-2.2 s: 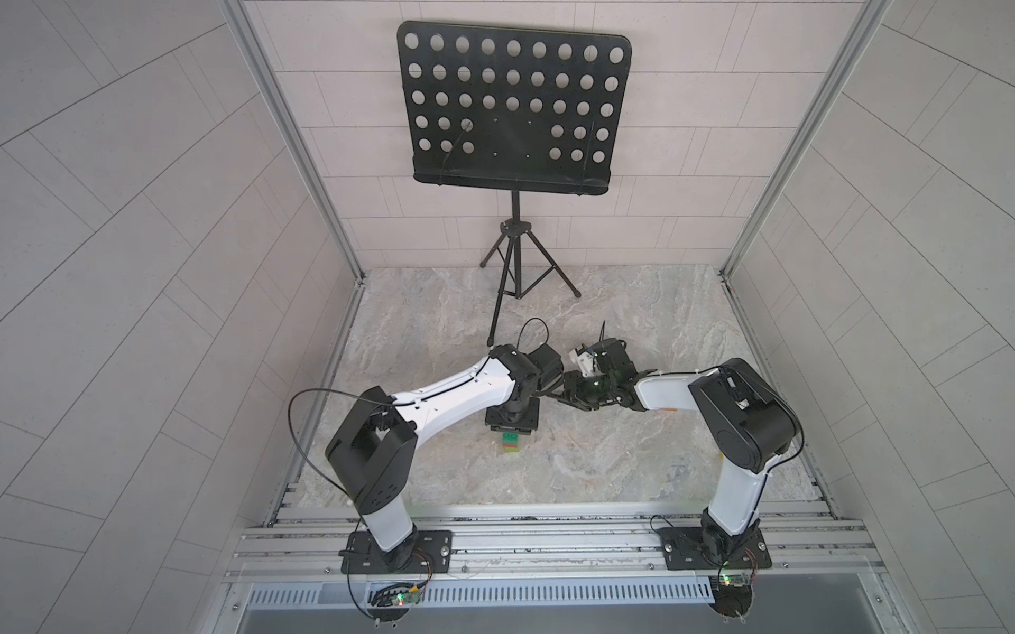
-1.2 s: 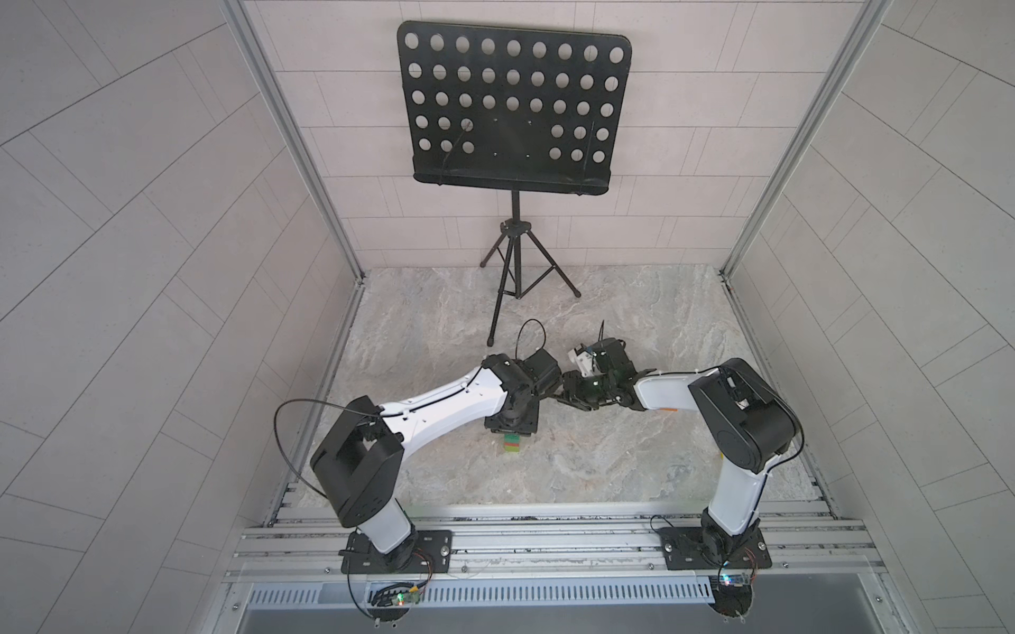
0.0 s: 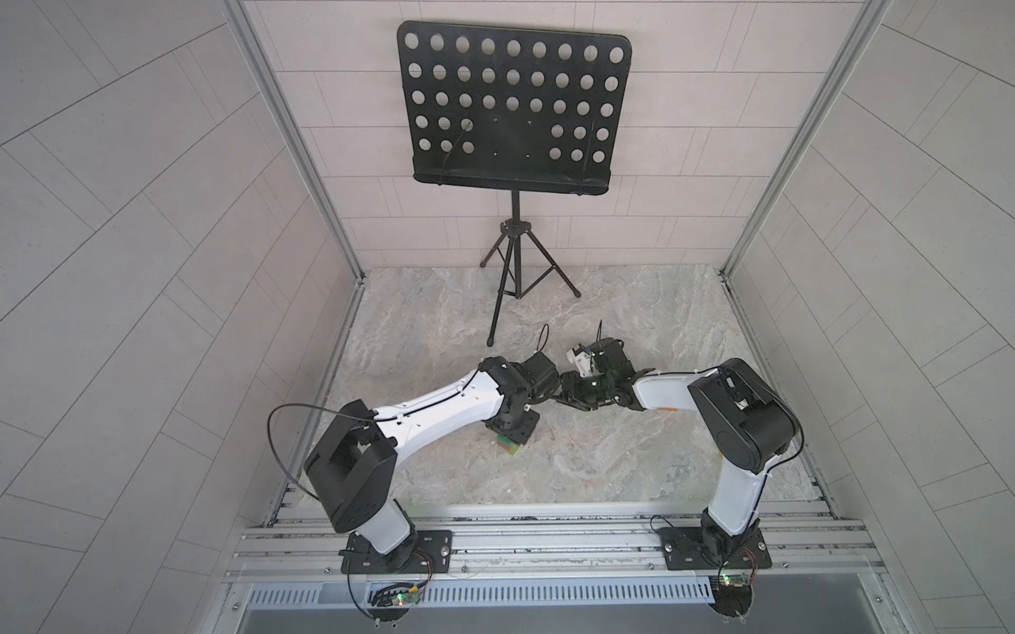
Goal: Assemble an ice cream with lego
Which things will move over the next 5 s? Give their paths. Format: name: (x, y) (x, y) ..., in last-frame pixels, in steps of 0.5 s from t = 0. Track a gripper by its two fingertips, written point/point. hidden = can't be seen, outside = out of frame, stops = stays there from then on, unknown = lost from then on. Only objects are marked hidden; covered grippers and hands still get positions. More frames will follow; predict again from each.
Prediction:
left gripper: (501, 431)/(520, 441) (501, 431)/(520, 441) (501, 431)/(520, 440) (500, 432)/(519, 441) (501, 431)/(520, 441) (503, 429)/(522, 440) (503, 428)/(525, 440) (499, 419)/(525, 431) (489, 407)/(514, 414) (474, 411)/(499, 416) (468, 413)/(493, 418)
right gripper: (542, 391)/(555, 401) (541, 391)/(554, 401) (541, 391)/(553, 401) (540, 392)/(553, 402) (537, 397)/(550, 406) (533, 402)/(546, 412) (535, 401)/(548, 410) (563, 384)/(573, 396) (609, 375)/(620, 392) (639, 386)/(663, 406) (651, 388)/(678, 409)

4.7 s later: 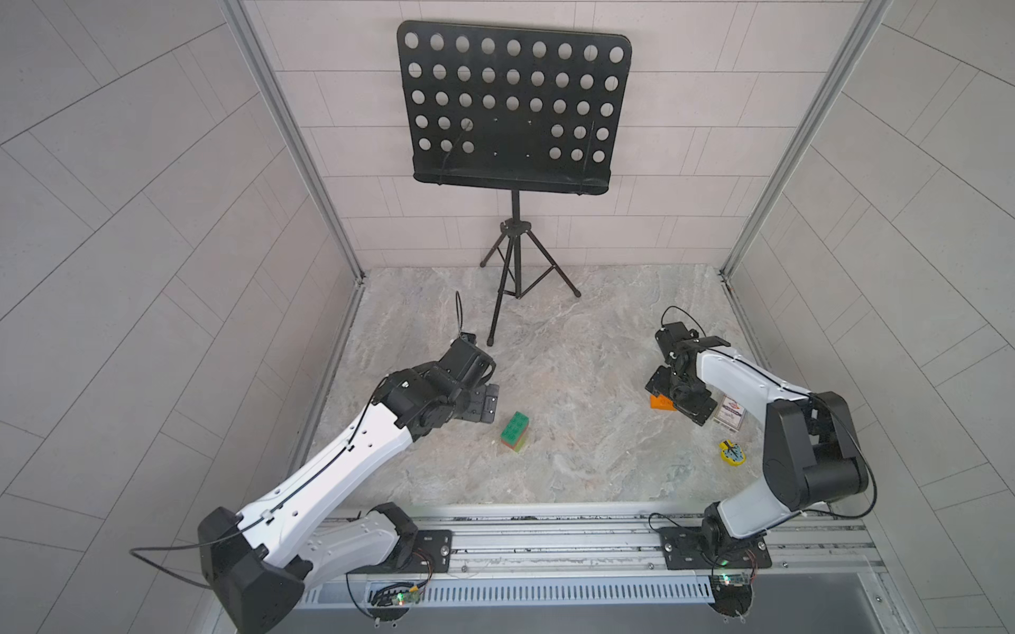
orange rounded lego brick: (665, 403) (665, 399) (664, 393) (653, 387) (605, 377) (571, 355) hidden hidden hidden hidden (514, 411)
left gripper: (468, 412)/(493, 417) (468, 413)/(493, 418) (468, 414)/(493, 418) (476, 409)/(496, 417) (521, 387)/(520, 409) (576, 372)/(576, 392) (580, 351)/(578, 373) (577, 353)/(574, 373) (573, 355)/(571, 374) (558, 366)/(559, 381) (510, 403)/(526, 413)
right gripper: (652, 390)/(680, 412) (650, 386)/(676, 407) (653, 382)/(673, 397) (647, 378)/(661, 388) (600, 366)/(615, 380) (566, 342)/(580, 360) (566, 341)/(580, 359) (568, 343)/(579, 363) (570, 345)/(578, 366) (573, 347)/(582, 368) (562, 364)/(580, 377)

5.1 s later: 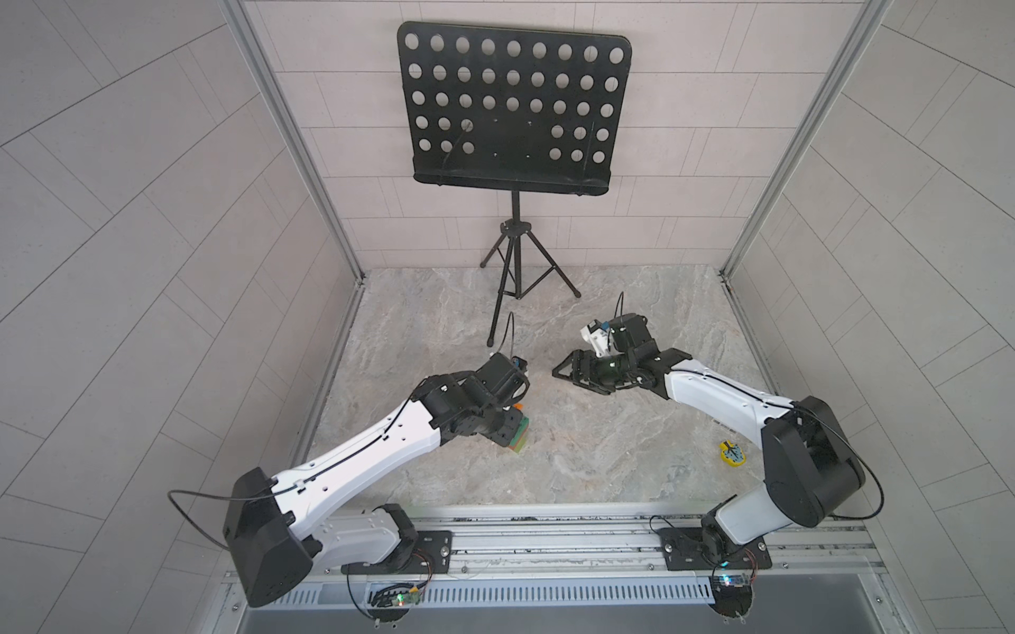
right gripper: (553, 372)/(573, 384) (544, 383)/(560, 393) (539, 388)/(553, 398) (536, 391)/(550, 400) (534, 394)/(549, 402) (533, 394)/(546, 403) (531, 394)/(543, 403) stops

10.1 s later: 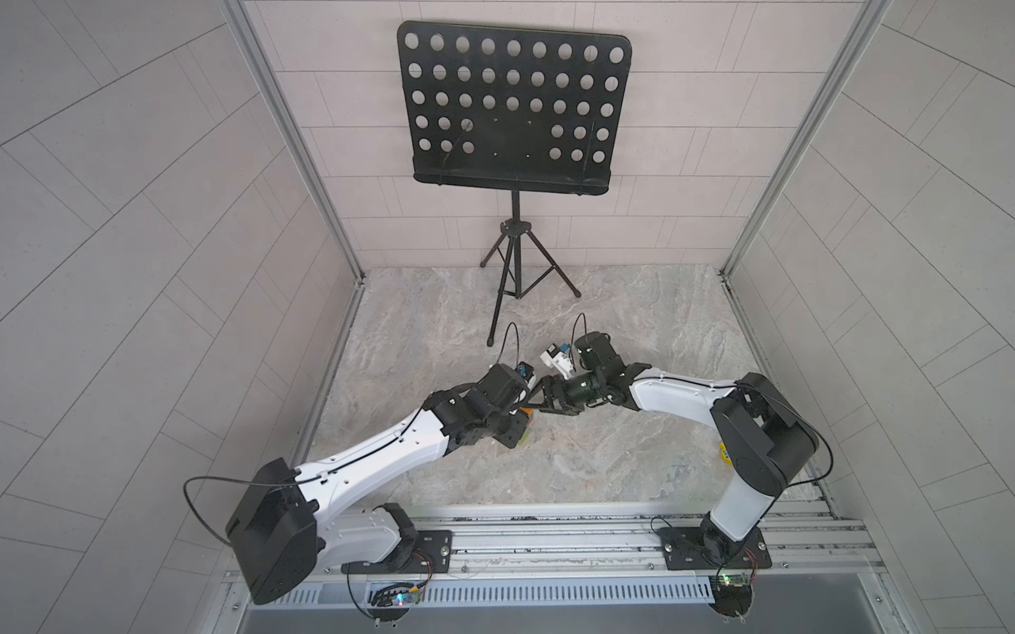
green, red and lime lego stack: (519, 430) (519, 430) (519, 430) hidden hidden (522, 425) (522, 425) (523, 426) (524, 424) (525, 414) (541, 403)
orange rounded lego brick: (522, 415) (522, 414) (525, 413) (527, 412) (527, 411) (525, 410) (523, 410) (521, 412) (520, 411) (519, 396) (534, 382)
left gripper: (512, 411)/(530, 422) (512, 411)/(530, 422) (515, 408)/(533, 419) (517, 407)/(534, 417) (516, 407)/(533, 418) (513, 405)/(532, 417) (508, 403)/(522, 419) (504, 400)/(506, 423) (501, 398)/(493, 426) stops
right gripper: (525, 401)/(539, 411) (525, 401)/(539, 411) (525, 400)/(539, 410) (529, 396)/(544, 405) (540, 386)/(558, 397) (552, 411)/(573, 426) (547, 433)/(570, 445) (530, 438)/(553, 440) (518, 440)/(539, 433) (520, 428)/(540, 421) (539, 418)/(556, 409)

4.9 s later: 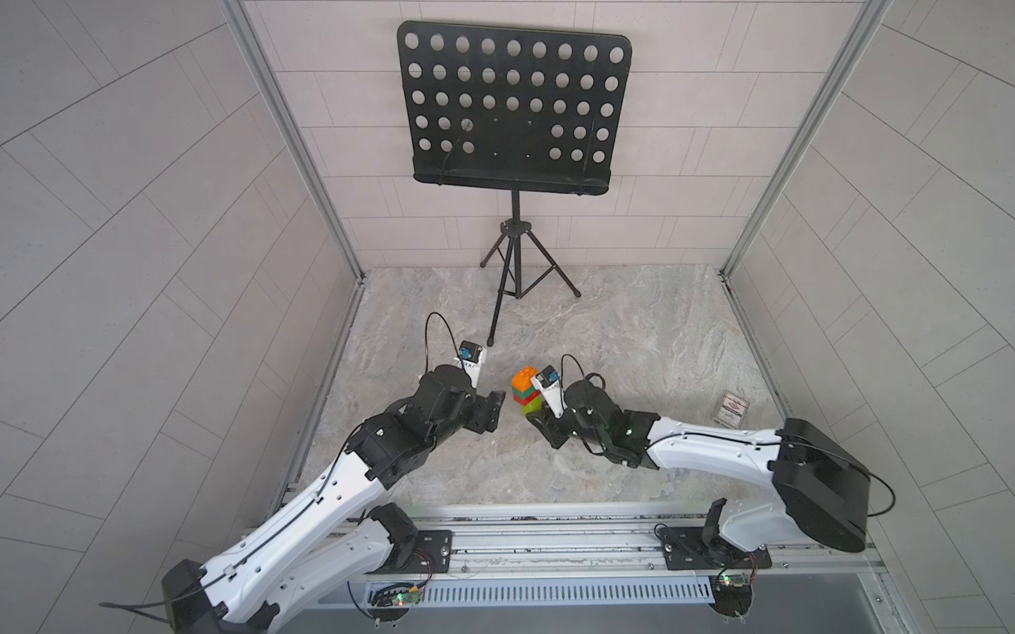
green, red and lime lego stack: (531, 401) (580, 409) (579, 426) (577, 426) (576, 426) (576, 426) (574, 428) (566, 433) stops
orange rounded lego brick: (525, 379) (571, 393) (565, 411) stops
left gripper: (501, 396)/(493, 426) (503, 395)/(493, 425) (504, 396)/(495, 426) (487, 370)/(484, 400) (470, 343)/(473, 374) (442, 322)/(451, 350) (414, 345)/(426, 360) (357, 386)/(426, 358) (368, 379)/(430, 362) (375, 375)/(434, 365) (377, 375)/(435, 365)
right gripper: (528, 417)/(546, 407) (582, 425)/(598, 414) (580, 437)/(596, 426) (586, 409)/(601, 409) (591, 380)/(606, 392) (602, 396)/(612, 411) (590, 425)/(602, 444) (585, 422)/(601, 438) (633, 395)/(677, 400) (661, 377)/(723, 376) (658, 371)/(721, 374)

